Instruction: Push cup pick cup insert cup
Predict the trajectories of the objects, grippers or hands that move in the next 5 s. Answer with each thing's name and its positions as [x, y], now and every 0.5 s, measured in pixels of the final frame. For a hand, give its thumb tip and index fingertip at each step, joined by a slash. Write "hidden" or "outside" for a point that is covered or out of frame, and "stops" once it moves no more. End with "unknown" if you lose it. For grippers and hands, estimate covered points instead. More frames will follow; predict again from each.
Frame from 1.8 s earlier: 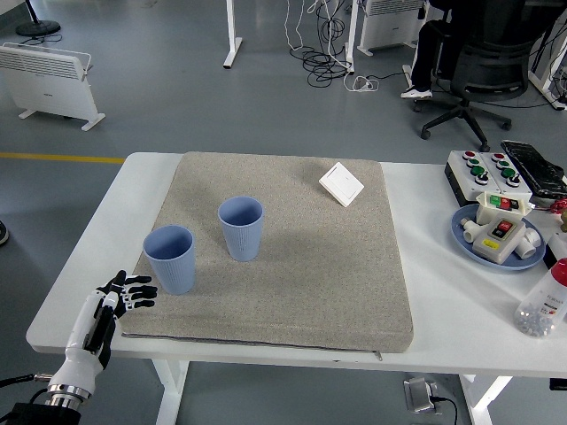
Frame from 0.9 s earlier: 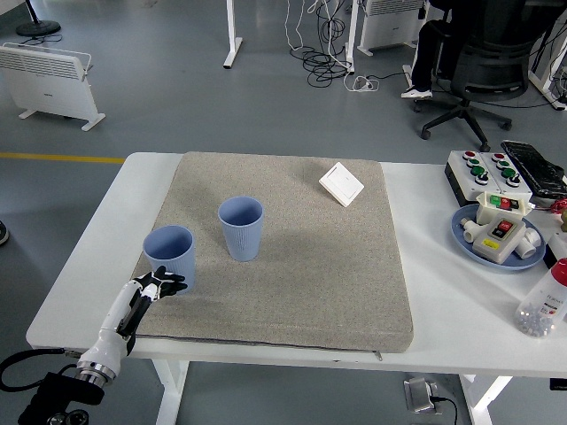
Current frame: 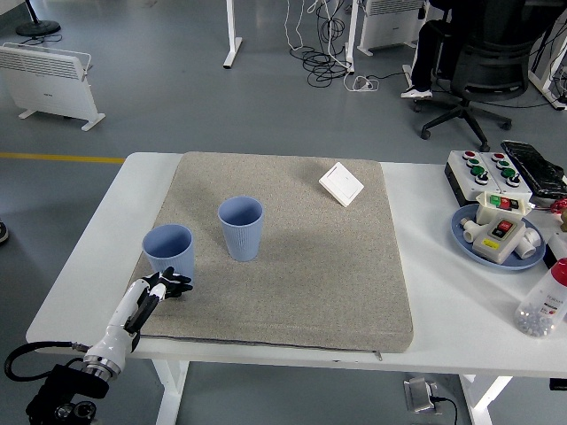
blue ribbed cup: [169, 257] [170, 254] [170, 246] [172, 240] [173, 235] [174, 229] [176, 223] [177, 219] [177, 214] [178, 210] [179, 208]
white and black robot hand: [171, 269]/[190, 280] [174, 267]/[192, 278] [175, 255]/[191, 266] [178, 247]/[194, 259] [182, 243]/[196, 256] [187, 237]/[200, 250] [191, 230]/[204, 243] [195, 225]/[207, 239] [192, 218]/[203, 232] [194, 210]/[204, 224] [193, 210]/[204, 223]

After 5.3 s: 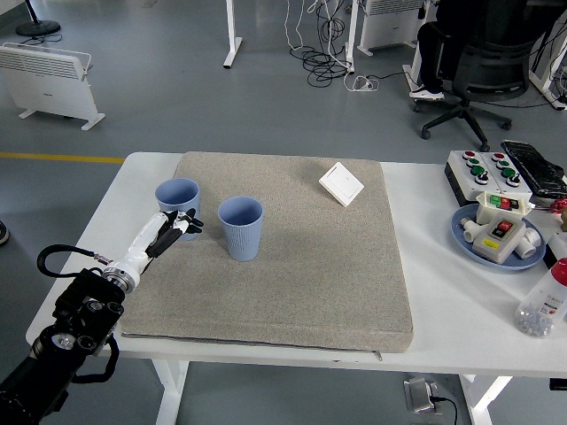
blue ribbed cup: [241, 228] [241, 228] [241, 228] [241, 228] [241, 228] [241, 228] [239, 228] [237, 228] [242, 229] [244, 226] [229, 172]
white and black robot hand: [192, 211]/[203, 224] [161, 199]/[175, 211] [211, 165]/[207, 157] [260, 225]/[260, 174] [256, 238]/[265, 181] [253, 237]/[264, 186] [246, 242]/[257, 197] [244, 243]/[253, 199] [248, 243]/[260, 201] [251, 239]/[262, 197] [237, 187]/[247, 141]

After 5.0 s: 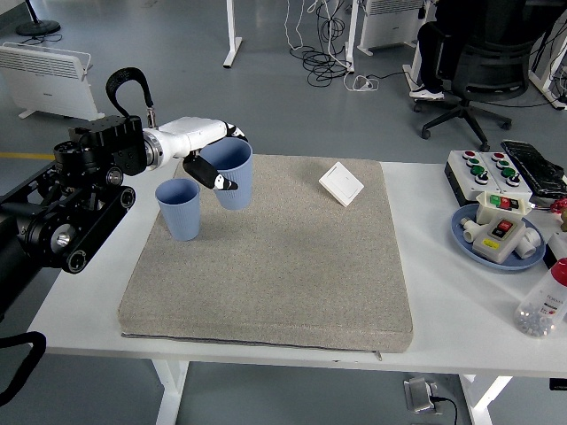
blue ribbed cup: [229, 172] [175, 155] [172, 159] [167, 164] [168, 169] [170, 169] [175, 185] [179, 201] stops
white and black robot hand: [237, 187]/[247, 141] [187, 167]/[190, 122] [183, 171]/[183, 127] [178, 174]/[177, 131] [179, 181]/[180, 137] [182, 180]/[183, 136] [182, 182]/[181, 135] [182, 182]/[177, 132] [171, 157]/[159, 122] [129, 119]/[123, 114] [64, 112]/[90, 118]

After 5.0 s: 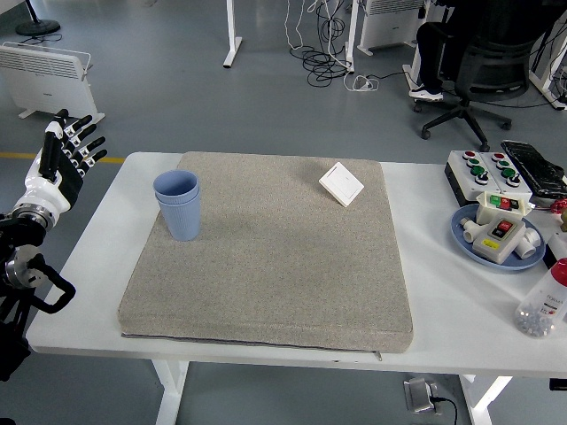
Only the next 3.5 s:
white and black robot hand: [64, 112]/[90, 118] [52, 163]/[87, 160] [67, 201]/[99, 198] [69, 221]/[100, 216] [64, 222]/[96, 217] [64, 220]/[96, 214] [66, 218]/[97, 212] [68, 218]/[98, 213]

